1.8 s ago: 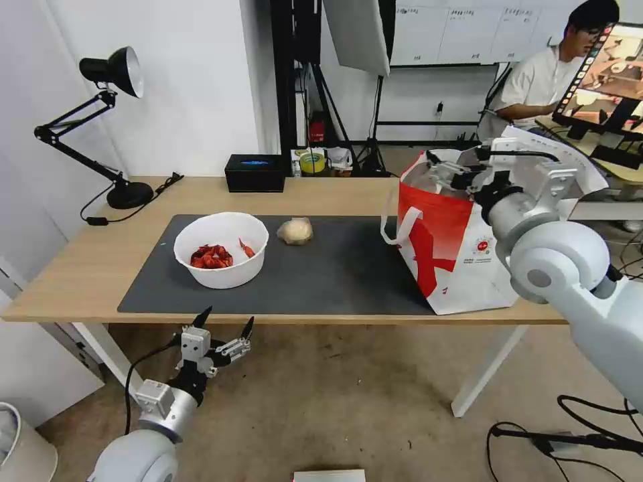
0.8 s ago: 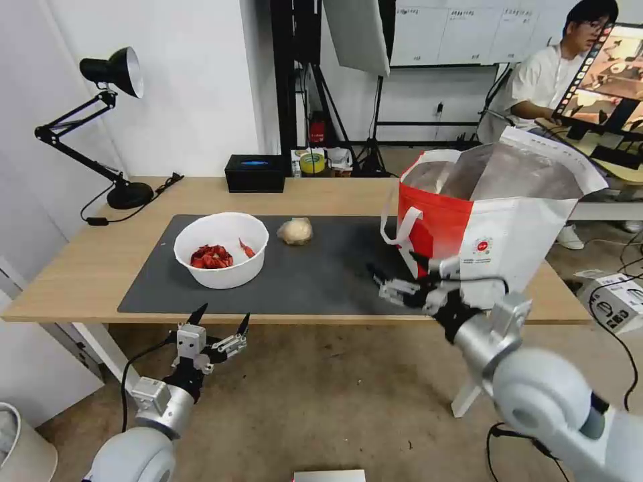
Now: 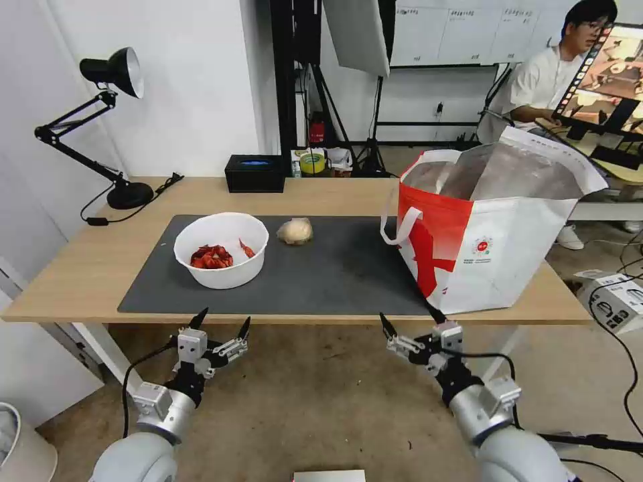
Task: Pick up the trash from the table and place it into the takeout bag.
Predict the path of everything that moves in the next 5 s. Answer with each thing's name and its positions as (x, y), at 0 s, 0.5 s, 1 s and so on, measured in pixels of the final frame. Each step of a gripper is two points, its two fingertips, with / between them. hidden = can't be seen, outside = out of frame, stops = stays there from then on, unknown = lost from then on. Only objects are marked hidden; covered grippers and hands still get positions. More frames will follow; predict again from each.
robot's left gripper: (206, 311)/(250, 319) (205, 311)/(249, 320) (203, 313)/(247, 321) (203, 313)/(247, 321) (201, 313)/(245, 321) (196, 314)/(240, 322) (195, 316)/(240, 324) stops
robot's right gripper: (426, 307)/(382, 318) (428, 323)/(384, 331) (422, 325)/(379, 332) (402, 294)/(361, 303) (373, 256)/(336, 268) (352, 217)/(316, 227) (324, 210)/(289, 217) (321, 210)/(288, 215) (312, 217)/(280, 224) (309, 220)/(277, 229) (310, 226)/(279, 235)

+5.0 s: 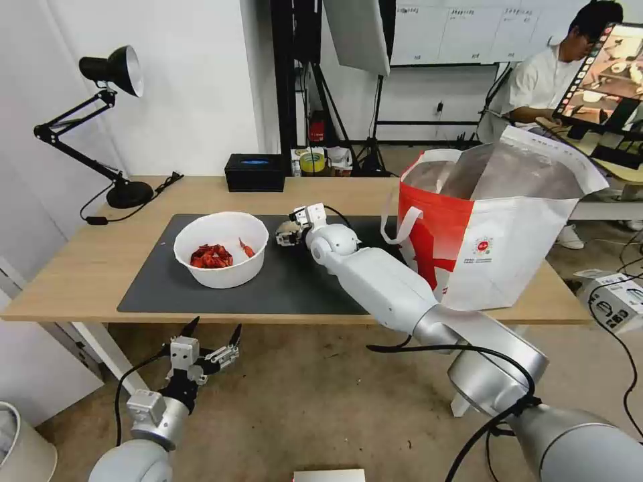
plastic-wrapped bun: (295, 231) (296, 229) (305, 226) (315, 223) (336, 214) (400, 148) (474, 110) (505, 129) (505, 140) hidden hidden
robot's left gripper: (197, 320)/(241, 326) (198, 320)/(242, 327) (198, 322)/(242, 327) (199, 322)/(243, 328) (200, 324)/(245, 330) (206, 328)/(251, 334) (217, 324)/(261, 330) stops
robot's right gripper: (310, 226)/(279, 235) (309, 228)/(284, 235) (303, 229)/(294, 231) (316, 224)/(314, 225) (335, 220)/(333, 221) (392, 144)/(389, 144) (486, 108)/(483, 108) (504, 134)/(498, 134) (525, 144)/(490, 147) (541, 151)/(484, 155) (497, 143)/(445, 150)

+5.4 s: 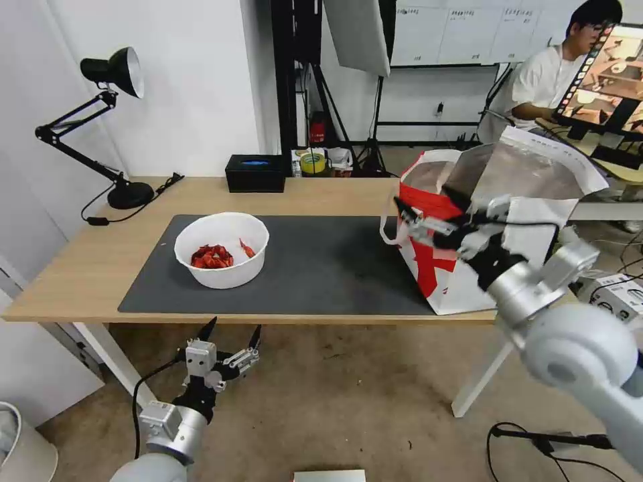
robot's left gripper: (214, 320)/(260, 327) (213, 323)/(259, 329) (215, 323)/(260, 329) (214, 324)/(259, 330) (177, 257)/(224, 260) (169, 236)/(213, 240) (144, 248)/(187, 247) (157, 257)/(195, 249) (166, 253)/(203, 245) (169, 255)/(204, 248) (185, 257)/(201, 254)
robot's right gripper: (442, 191)/(395, 203) (441, 256)/(396, 267) (442, 311)/(396, 319) (444, 331)/(398, 335) stops

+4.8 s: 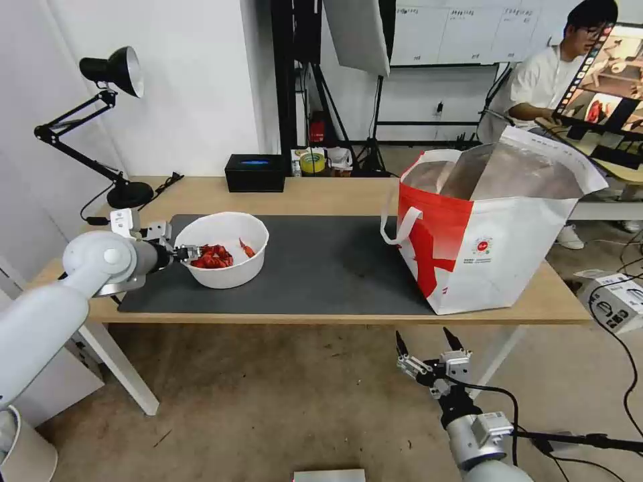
white bowl of crayfish shells: (222, 249) (225, 256) (237, 249) (261, 216) (287, 181) (337, 159) (382, 137) (426, 131) (454, 134) (467, 147) (466, 177)
robot's left gripper: (179, 256)/(203, 251) (190, 257)/(193, 256) (198, 244)/(198, 244) (221, 200)/(221, 200) (253, 171)/(253, 171) (292, 141)/(293, 141) (327, 119)/(327, 119) (380, 115)/(380, 115) (406, 119)/(406, 119) (415, 126)/(415, 126) (422, 149)/(422, 149)

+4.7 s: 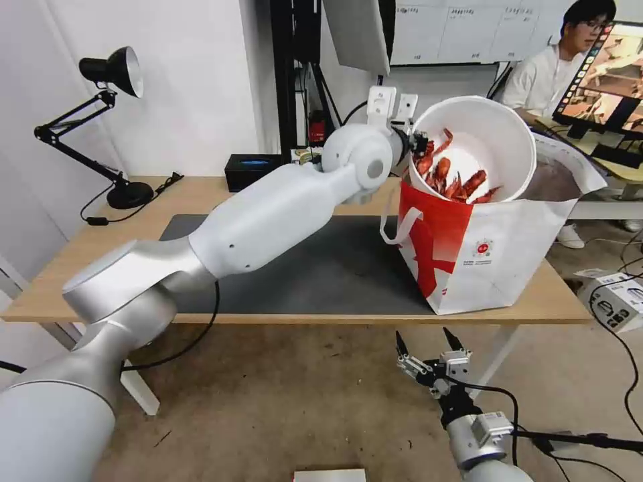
white bowl of crayfish shells: (471, 155) (463, 191) hidden hidden hidden hidden hidden hidden hidden hidden hidden
robot's left gripper: (421, 135)/(421, 135) (419, 151)/(425, 152) (396, 154)/(428, 159) (355, 152)/(401, 156) (272, 188)/(313, 192) (213, 225)/(254, 227) (167, 239)/(211, 237) (139, 301)/(185, 296) (142, 317)/(187, 313) (139, 330)/(185, 325) (138, 329)/(183, 324)

